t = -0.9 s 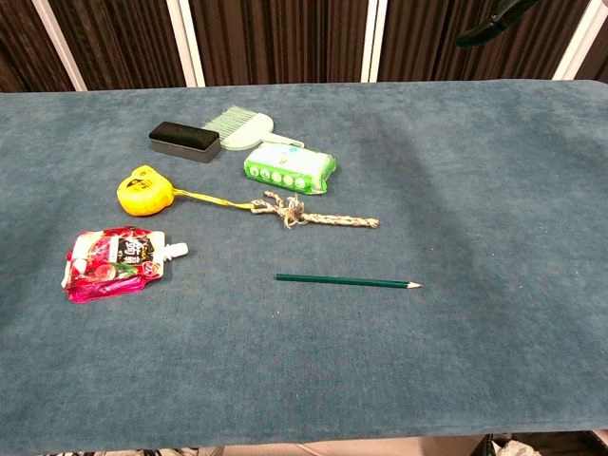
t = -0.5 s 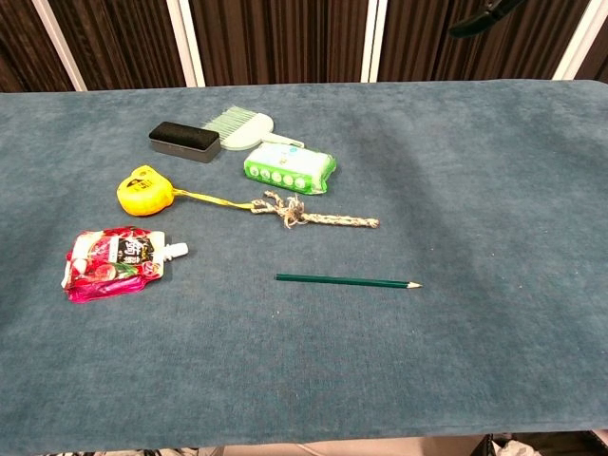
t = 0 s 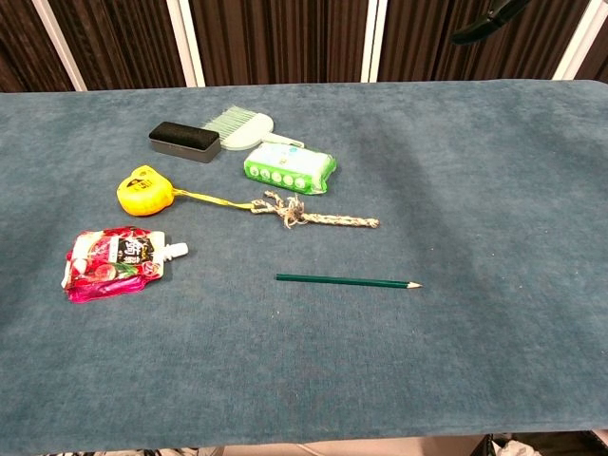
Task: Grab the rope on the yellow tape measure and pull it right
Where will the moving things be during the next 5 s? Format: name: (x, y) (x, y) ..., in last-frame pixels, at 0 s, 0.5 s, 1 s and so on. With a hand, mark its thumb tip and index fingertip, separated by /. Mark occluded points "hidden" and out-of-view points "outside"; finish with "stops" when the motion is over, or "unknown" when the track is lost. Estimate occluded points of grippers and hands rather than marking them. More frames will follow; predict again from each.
yellow tape measure: (145, 192) (145, 192) (145, 192) (145, 192) (145, 192) (145, 192) (145, 192) (173, 197) (268, 209) (416, 214) (526, 205)
knotted beige rope: (308, 215) (308, 215) (308, 215) (308, 215) (308, 215) (307, 214) (307, 210) (339, 192) (435, 169) (556, 150) hidden
right robot hand: (454, 38)/(445, 0) (442, 123)/(430, 37) (408, 183)/(397, 134) (384, 226)/(376, 204) (377, 233)/(373, 220) (371, 228)/(371, 219) (368, 219)/(371, 210) (409, 191)/(410, 182) (513, 152)/(513, 143) outside outside

